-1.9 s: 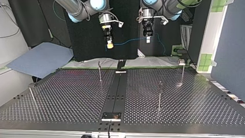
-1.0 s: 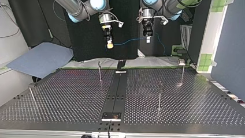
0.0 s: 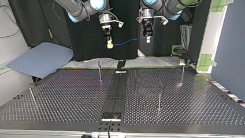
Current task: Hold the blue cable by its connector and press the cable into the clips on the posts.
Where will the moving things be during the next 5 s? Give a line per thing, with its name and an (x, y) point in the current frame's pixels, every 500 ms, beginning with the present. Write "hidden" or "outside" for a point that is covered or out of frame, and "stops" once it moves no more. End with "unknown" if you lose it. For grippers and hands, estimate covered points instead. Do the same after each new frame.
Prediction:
blue cable: (145, 38) (145, 38) (146, 38) (146, 37) (147, 36) (147, 36) (147, 36) (148, 36) (151, 44) (154, 52) (158, 60)
robot's left gripper: (148, 42) (148, 42) (148, 42) (151, 41) (151, 39) (151, 39) (151, 39) (153, 38) (158, 45) (165, 59) (173, 68)
robot's right gripper: (110, 45) (110, 45) (110, 45) (110, 45) (110, 45) (112, 43) (112, 40) (117, 48) (117, 54) (119, 57) (123, 62)

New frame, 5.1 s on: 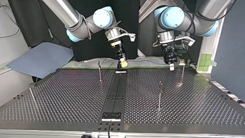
blue cable: (158, 62) (162, 67) (163, 66) (162, 69) (161, 71) (160, 74) (161, 76) (161, 79) (162, 81) (162, 82) (165, 88)
robot's left gripper: (172, 69) (178, 74) (179, 71) (176, 69) (175, 71) (172, 78) (173, 81) (175, 85) (175, 87) (175, 94) (180, 101)
robot's right gripper: (124, 63) (124, 69) (124, 71) (123, 72) (121, 75) (122, 78) (123, 82) (123, 84) (123, 84) (121, 88) (119, 93)

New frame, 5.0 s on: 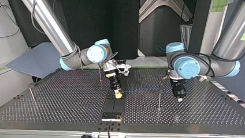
blue cable: (165, 88) (164, 89) (164, 89) (164, 88) (163, 87) (163, 83) (162, 83) (161, 83) (161, 83) stops
robot's left gripper: (180, 101) (179, 101) (179, 99) (179, 96) (174, 91) (175, 82) (169, 81) (167, 80) (166, 80) (164, 80) (162, 81)

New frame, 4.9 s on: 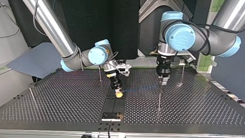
blue cable: (160, 83) (159, 83) (158, 83) (158, 84) (158, 84) (158, 85) (158, 85) (158, 85) (157, 85) (156, 84) (153, 82)
robot's left gripper: (163, 81) (158, 82) (152, 80) (149, 88) (149, 93) (152, 95) (153, 96) (152, 96) (151, 96) (144, 89) (141, 81)
robot's right gripper: (120, 92) (120, 92) (119, 92) (120, 92) (120, 92) (120, 92) (120, 92) (120, 91) (119, 91) (116, 85) (108, 79)

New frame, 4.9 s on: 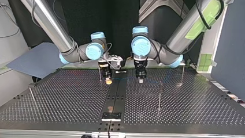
blue cable: (154, 82) (152, 82) (150, 79) (150, 77) (149, 76) (149, 75) (148, 74) (148, 76) (147, 78) stops
robot's left gripper: (141, 82) (137, 76) (130, 71) (123, 65) (120, 62) (118, 58) (116, 56) (111, 59) (107, 62) (104, 67) (104, 69)
robot's right gripper: (110, 79) (104, 73) (97, 68) (92, 63) (92, 61) (90, 62) (90, 61) (87, 62) (83, 61) (81, 63) (78, 63)

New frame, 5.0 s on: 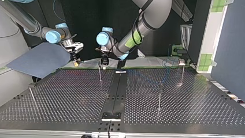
blue cable: (145, 80) (145, 79) (145, 79) (145, 81) (145, 82) (144, 83) (143, 84) stops
robot's left gripper: (104, 69) (102, 65) (103, 63) (107, 67) (106, 68) (108, 69) (107, 74) (109, 77) (111, 77) (111, 76) (112, 72)
robot's right gripper: (78, 63) (78, 63) (79, 63) (79, 63) (79, 63) (77, 64) (75, 66) (73, 68) stops

